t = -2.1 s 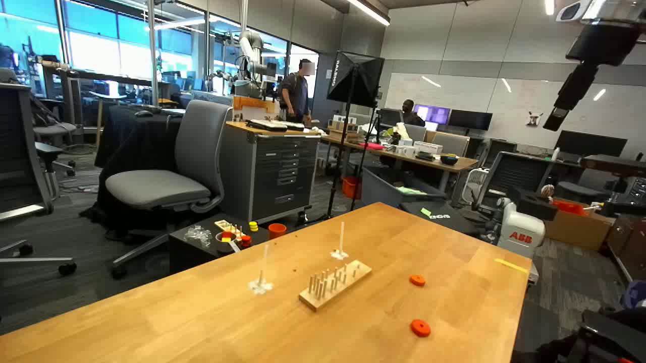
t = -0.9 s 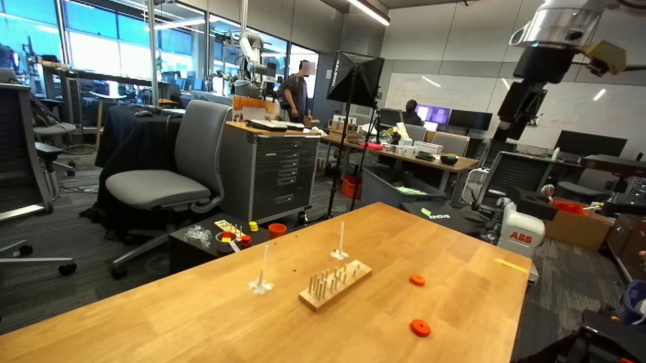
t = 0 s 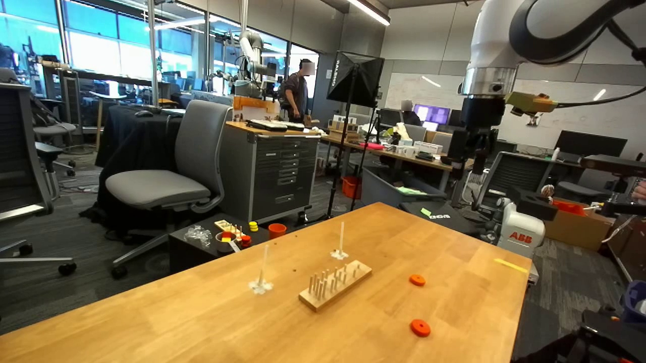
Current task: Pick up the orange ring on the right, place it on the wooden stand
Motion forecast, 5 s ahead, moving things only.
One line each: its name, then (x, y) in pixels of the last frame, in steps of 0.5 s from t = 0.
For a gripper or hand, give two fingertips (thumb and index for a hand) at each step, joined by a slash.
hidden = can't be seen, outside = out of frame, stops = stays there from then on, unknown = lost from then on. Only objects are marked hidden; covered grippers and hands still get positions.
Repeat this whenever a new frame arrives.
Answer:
orange ring: (417, 279) (417, 279) (417, 279) (417, 279) (417, 279) (417, 279) (417, 279) (418, 279) (420, 278) (422, 275) (407, 268)
gripper: (476, 174)/(457, 179) (451, 200)/(430, 207) (433, 226)/(411, 235) (431, 242)/(410, 254) (431, 254)/(411, 267) (421, 270)/(403, 281) (424, 274)/(408, 284) (428, 276)/(414, 286) (428, 275)/(421, 279) (428, 274)/(421, 279) (415, 268)/(408, 272)

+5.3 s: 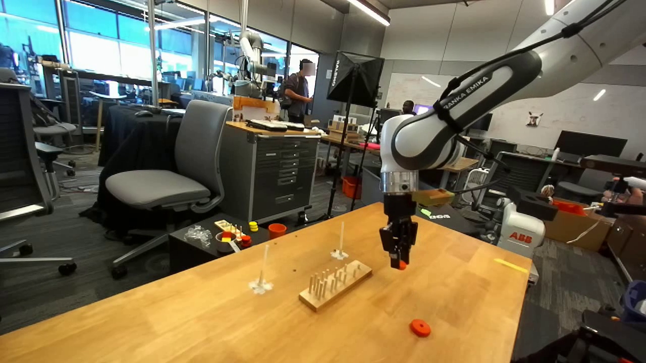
orange ring: (400, 264) (383, 258) (365, 252) (358, 261) (354, 268) (353, 268) (353, 267) (356, 270) (357, 273) stops
human hand: (633, 189)/(616, 180) (615, 201)/(601, 195) (597, 214)/(585, 210) (604, 223)/(590, 216) (606, 224)/(592, 217) (611, 225)/(597, 218) (618, 224)/(603, 218) (622, 225)/(607, 220) (623, 219)/(608, 214) (621, 199)/(607, 195) (620, 178)/(607, 176)
gripper: (405, 264)/(397, 268) (383, 254)/(373, 258) (372, 252)/(360, 255) (366, 263)/(353, 267) (361, 268)/(348, 272) (360, 266)/(347, 270) (361, 267)/(348, 271) (363, 268)/(350, 272) (367, 273)/(354, 278) (369, 263)/(344, 271) (364, 241)/(337, 247)

